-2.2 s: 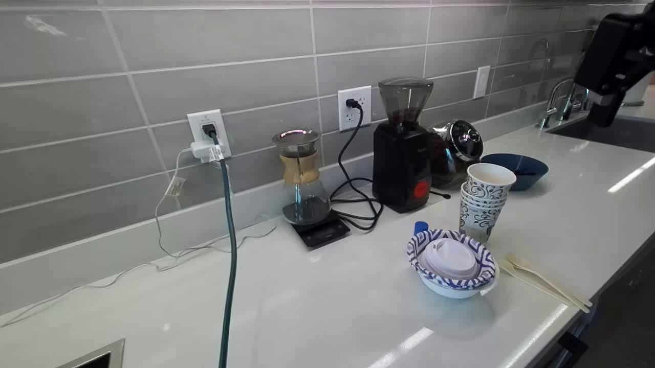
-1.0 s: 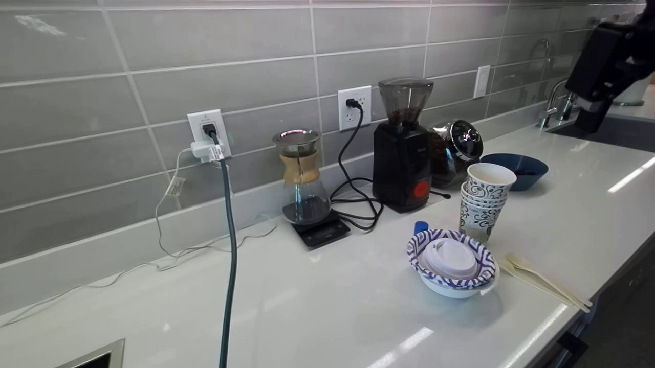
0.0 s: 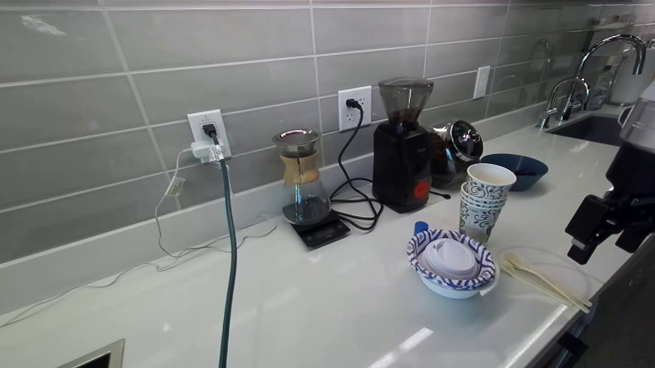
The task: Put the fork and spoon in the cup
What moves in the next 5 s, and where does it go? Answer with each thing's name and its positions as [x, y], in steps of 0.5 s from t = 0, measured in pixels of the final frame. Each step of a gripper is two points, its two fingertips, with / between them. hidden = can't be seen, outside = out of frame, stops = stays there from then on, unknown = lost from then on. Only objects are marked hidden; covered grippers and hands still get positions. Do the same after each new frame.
cream plastic fork: [540, 285] [540, 285] [540, 285] [540, 285] [540, 285] [540, 285] [540, 283] [536, 278] [536, 266] [570, 233] [566, 193]
cream plastic spoon: [545, 278] [545, 278] [545, 278] [545, 278] [545, 278] [545, 278] [545, 278] [540, 276] [540, 265] [575, 232] [573, 195]
gripper: [623, 250]/[577, 260] [617, 258]/[573, 268] [606, 266]/[564, 276] [591, 279]/[552, 290] [571, 279]/[537, 293] [561, 272]/[530, 287] [551, 276]/[531, 285] [538, 276]/[532, 278] [528, 270]/[522, 272] [575, 234]/[567, 235] [576, 198]/[568, 200]

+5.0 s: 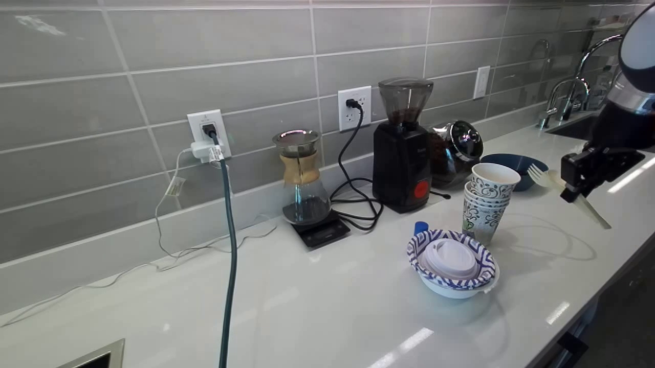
cream plastic fork: [566, 193] [542, 143] [507, 125] [504, 121] [509, 113] [510, 113] [507, 113] [499, 124] [485, 142] [483, 169] [483, 193]
cream plastic spoon: [573, 195] [550, 145] [514, 129] [511, 125] [517, 117] [518, 116] [515, 117] [505, 128] [491, 146] [488, 171] [487, 194]
gripper: [576, 198]/[568, 200] [552, 149]/[543, 151] [514, 133]/[506, 133] [511, 130]/[503, 130] [516, 116]/[509, 116] [516, 121]/[509, 121] [513, 121]/[506, 120] [502, 125]/[496, 125] [488, 149]/[483, 149] [488, 167]/[480, 169] [496, 147]/[475, 152]

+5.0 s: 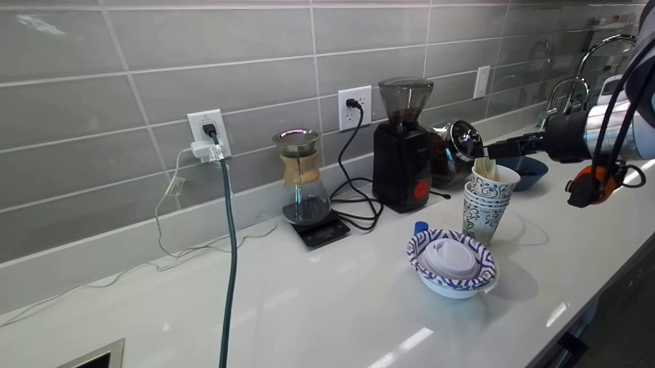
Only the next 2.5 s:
gripper: [496, 147]/[475, 152] [537, 101]/[505, 110] [573, 124]/[531, 138] [578, 199]/[537, 210] [570, 213]/[537, 216] [596, 130]/[566, 116]

